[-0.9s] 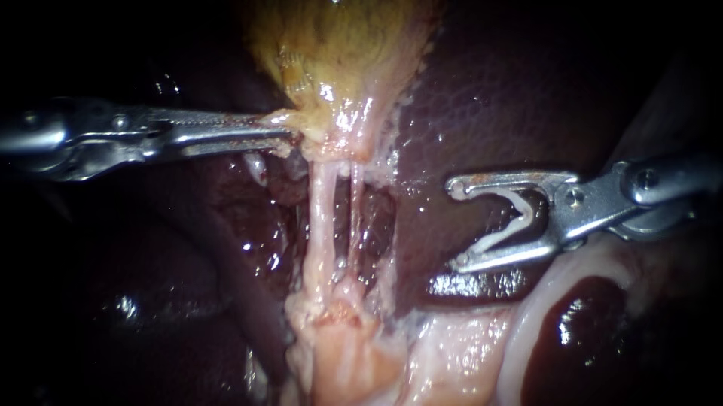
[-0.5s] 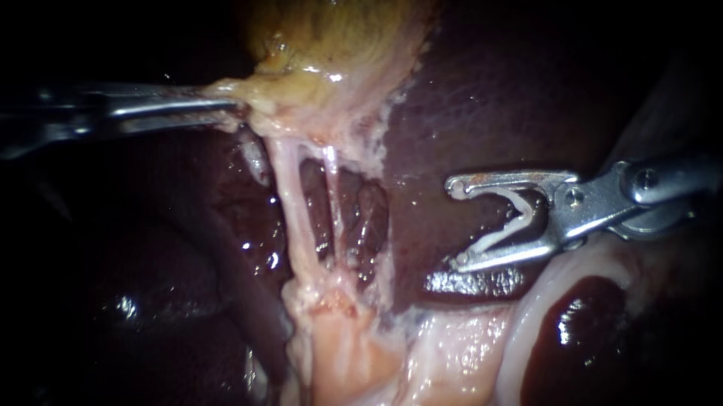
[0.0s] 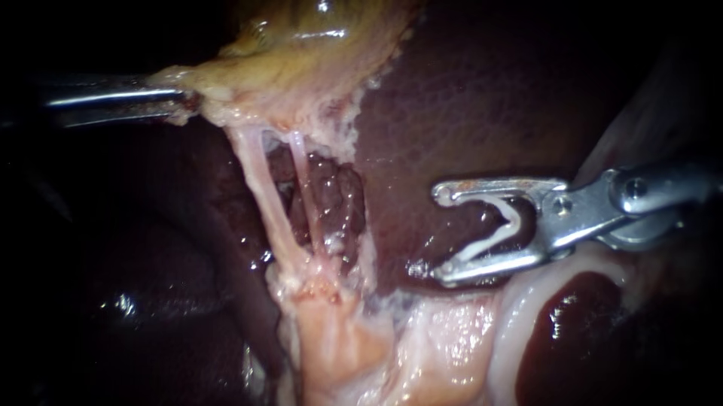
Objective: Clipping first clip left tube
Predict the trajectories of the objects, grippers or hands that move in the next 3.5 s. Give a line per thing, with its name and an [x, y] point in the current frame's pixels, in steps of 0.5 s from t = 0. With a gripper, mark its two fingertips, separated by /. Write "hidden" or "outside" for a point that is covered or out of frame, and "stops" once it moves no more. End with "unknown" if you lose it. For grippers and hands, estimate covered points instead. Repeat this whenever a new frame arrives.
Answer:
white surgical clip: [488, 227] [376, 267] [336, 262] [306, 262] [286, 292] [274, 321] [267, 318] [260, 318]
thick pale tube (cystic duct): [267, 197] [267, 197] [268, 201] [268, 202] [264, 212] [258, 225] [254, 227] [252, 228]
thin pink tube (cystic artery): [308, 194] [308, 194] [308, 196] [306, 198] [304, 205] [301, 215] [297, 217] [295, 218]
left gripper: [198, 94]/[197, 112] [199, 95]/[198, 113] [202, 100]/[201, 117] [203, 102]/[202, 118] [203, 105]/[202, 122] stops
right gripper: [435, 193]/[435, 275] [330, 236]/[317, 317] [296, 231]/[279, 306] [269, 234]/[256, 303] [247, 265]/[237, 333] [232, 294]/[223, 361] [223, 301]/[215, 348] [214, 306]/[209, 332]

